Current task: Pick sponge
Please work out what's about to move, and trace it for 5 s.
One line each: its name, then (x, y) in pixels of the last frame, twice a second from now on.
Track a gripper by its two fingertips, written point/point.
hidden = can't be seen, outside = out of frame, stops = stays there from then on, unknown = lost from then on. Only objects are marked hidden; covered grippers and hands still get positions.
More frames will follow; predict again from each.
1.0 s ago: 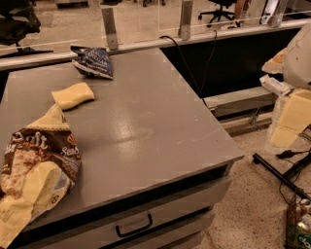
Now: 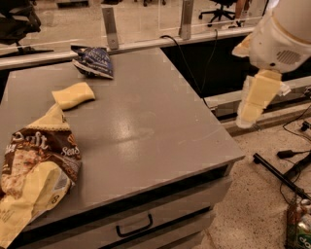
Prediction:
robot gripper: (244, 125)/(233, 53) (205, 98)/(190, 38) (168, 83)/(146, 29) (149, 81)/(125, 27) (132, 84)/(105, 32) (116, 90)/(85, 41) (100, 95)/(64, 50) (96, 102)/(63, 63) (91, 108)/(66, 79) (86, 107)/(72, 92) (82, 102)/(75, 93)

